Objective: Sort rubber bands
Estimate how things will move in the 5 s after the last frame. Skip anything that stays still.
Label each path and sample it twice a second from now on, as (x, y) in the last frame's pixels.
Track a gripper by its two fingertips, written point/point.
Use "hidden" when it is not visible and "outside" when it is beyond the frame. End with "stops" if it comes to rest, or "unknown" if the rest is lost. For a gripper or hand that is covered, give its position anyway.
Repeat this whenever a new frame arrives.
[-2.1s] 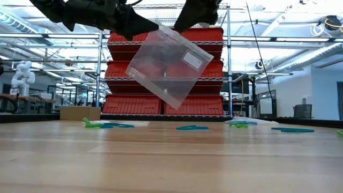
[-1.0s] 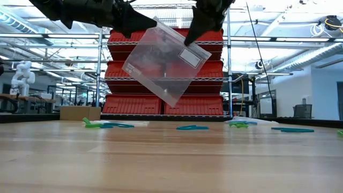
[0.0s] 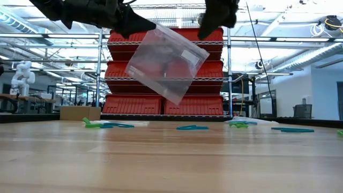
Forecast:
clear zipper bag: (167, 62) (166, 62) (165, 63) (161, 62) (156, 61) (152, 59) (147, 53) (151, 50) (154, 47) (153, 42) (162, 42)
robot's left gripper: (155, 27)/(155, 27) (155, 27)/(155, 27) (155, 27)/(155, 27) (155, 26)/(155, 26) (155, 25)/(155, 25) (157, 26)/(157, 26) (158, 23)/(158, 23) (161, 13)/(161, 13) (167, 15)/(167, 15) (167, 5)/(167, 5) (167, 12)/(167, 12)
robot's right gripper: (199, 37)/(201, 40) (183, 27)/(183, 27) (178, 36)/(178, 36) (167, 47)/(167, 47) (163, 48)/(163, 48) (152, 48)/(152, 48) (146, 40)/(154, 47) (152, 26)/(159, 34) (158, 37)/(158, 37) (156, 32)/(160, 35) (155, 29)/(162, 36)

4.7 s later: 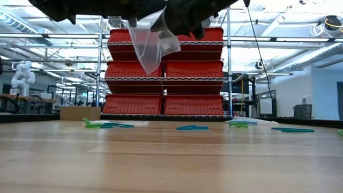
clear zipper bag: (153, 40) (168, 43) (180, 49) (177, 55) (174, 55) stops
green rubber band: (238, 125) (238, 125) (238, 125) (238, 125) (238, 125) (237, 125) (229, 110) (208, 57) (189, 19) (182, 35) (182, 52)
robot's left gripper: (167, 4)/(167, 4) (167, 13)/(167, 13) (167, 10)/(167, 10) (164, 17)/(164, 17) (162, 17)/(162, 17) stops
robot's right gripper: (152, 29)/(159, 35) (166, 31)/(172, 36) (182, 10)/(186, 17) (226, 46)/(230, 51) (237, 106)/(244, 107) (233, 126)/(241, 125) (230, 123)/(230, 123) (202, 43)/(202, 43) (185, 22)/(185, 22) (178, 33)/(179, 33) (177, 20)/(181, 27)

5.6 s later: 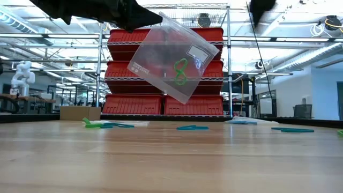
clear zipper bag: (173, 57) (174, 57) (173, 58) (173, 59) (172, 59) (170, 59) (168, 59) (165, 59) (155, 61) (145, 63) (131, 53)
green rubber band: (181, 72) (181, 72) (180, 72) (180, 73) (179, 74) (178, 75) (177, 77) (174, 78) (165, 78) (156, 77) hidden
green rubber band: (341, 133) (341, 133) (341, 133) (331, 124) (314, 113) (266, 90) (219, 66) (178, 49) (164, 58) (151, 66) hidden
robot's left gripper: (161, 20)/(161, 20) (161, 19)/(161, 19) (161, 21)/(161, 21) (161, 21)/(161, 21) (161, 22)/(161, 22) (161, 22)/(161, 22) (161, 22)/(161, 22) (161, 22)/(161, 22) (159, 34)/(159, 34) (136, 28)/(136, 28) (119, 19)/(119, 19)
robot's right gripper: (253, 26)/(252, 32) outside outside/(337, 131) outside/(330, 139) (304, 109)/(304, 109) (206, 35)/(206, 35) (182, 28)/(182, 28) (178, 45)/(179, 45) (181, 28)/(184, 29) (176, 43)/(176, 49) (112, 73)/(115, 74)

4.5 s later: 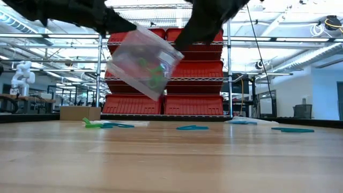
clear zipper bag: (145, 63) (131, 53) (131, 54) (131, 54) (131, 54) (132, 55) (132, 56) (133, 55) (135, 50) stops
green rubber band: (156, 77) hidden hidden hidden hidden hidden (143, 75) (143, 74) (145, 70) stops
green rubber band: (151, 66) hidden hidden hidden hidden hidden (137, 63) (138, 62) (139, 58) (141, 58) (144, 59)
green rubber band: (92, 124) (92, 124) (92, 124) (95, 123) (106, 96) (121, 53) (136, 10) (139, 13) (141, 14) (140, 33) (138, 56)
robot's left gripper: (136, 28)/(136, 28) (119, 19)/(119, 19) (118, 21)/(118, 21) (118, 21)/(118, 21) (118, 23)/(118, 23) (121, 25)/(121, 25) (121, 22)/(121, 22) (120, 21)/(120, 21) (120, 15)/(120, 15) stops
robot's right gripper: (176, 43)/(176, 49) (112, 73)/(115, 74) (83, 116)/(87, 112) (89, 128)/(89, 128) (103, 70)/(103, 70) outside outside (144, 4)/(144, 4) (146, 13)/(146, 13) (141, 24)/(141, 24) (139, 24)/(141, 27)

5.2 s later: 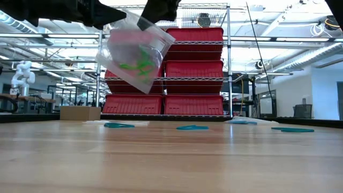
clear zipper bag: (136, 51) (136, 61) (121, 82) (112, 99) (116, 120) (119, 132) (105, 132) (91, 132) (91, 132) (93, 132) (97, 132)
green rubber band: (145, 71) (144, 82) (128, 107) (128, 122) (133, 128) (132, 131) (123, 131) (114, 131) stops
green rubber band: (145, 60) (142, 71) (124, 98) (123, 116) (130, 125) (131, 130) (124, 129) (117, 129) stops
green rubber band: (137, 65) (136, 78) (120, 101) (118, 116) (127, 126) (129, 131) (121, 131) (113, 131) stops
robot's left gripper: (126, 16)/(126, 16) (128, 19)/(128, 19) (119, 38)/(119, 38) (101, 60)/(101, 60) (96, 71)/(76, 61) (111, 68)/(84, 51) (128, 73)/(109, 59) (132, 70)/(117, 56) (133, 76)/(119, 66) (107, 108)/(97, 105) (76, 125)/(75, 125)
robot's right gripper: (139, 24)/(142, 27) (178, 9)/(178, 12) (219, 20)/(219, 20) (230, 41)/(230, 41) (207, 77)/(212, 84) (194, 105)/(205, 118) (174, 118)/(181, 127) (172, 109)/(173, 111) (175, 105)/(174, 101) (151, 100)/(151, 100) (173, 126)/(173, 126)

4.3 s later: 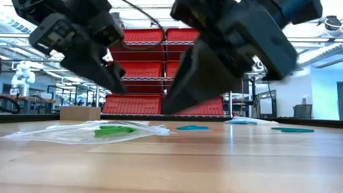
clear zipper bag: (91, 132) (95, 132) (99, 132) (98, 131) (99, 130) (116, 131) (127, 131) (140, 118) (157, 80) (167, 73) (170, 71)
green rubber band: (114, 131) (114, 131) (114, 131) (110, 131) (100, 130) (97, 131) (91, 131) (103, 128) (121, 88) (133, 84) (135, 83)
green rubber band: (117, 129) (118, 129) (118, 130) (113, 130) (106, 130) (107, 131) (104, 132) (114, 127) (136, 92) (148, 89) (150, 88)
green rubber band: (113, 131) (113, 131) (113, 131) (108, 130) (102, 130) (109, 129) (110, 129) (125, 120) (144, 83) (154, 81) (156, 81)
robot's left gripper: (125, 93)/(112, 87) (87, 120)/(86, 120) (71, 117)/(71, 116) (99, 112)/(99, 112) (72, 131)/(72, 131) (110, 99)/(110, 99) (106, 67)/(106, 67) (114, 59)/(113, 56) (125, 41)/(119, 27) (135, 44)/(131, 32) (135, 35)/(131, 28)
robot's right gripper: (168, 114)/(166, 110) (166, 117)/(166, 117) (179, 134)/(179, 134) (188, 132)/(188, 132) (171, 125)/(171, 125) (180, 87)/(181, 88) (152, 123)/(164, 128) (152, 105)/(153, 106) (169, 34)/(169, 34) (169, 36)/(169, 36) (170, 33)/(170, 33)

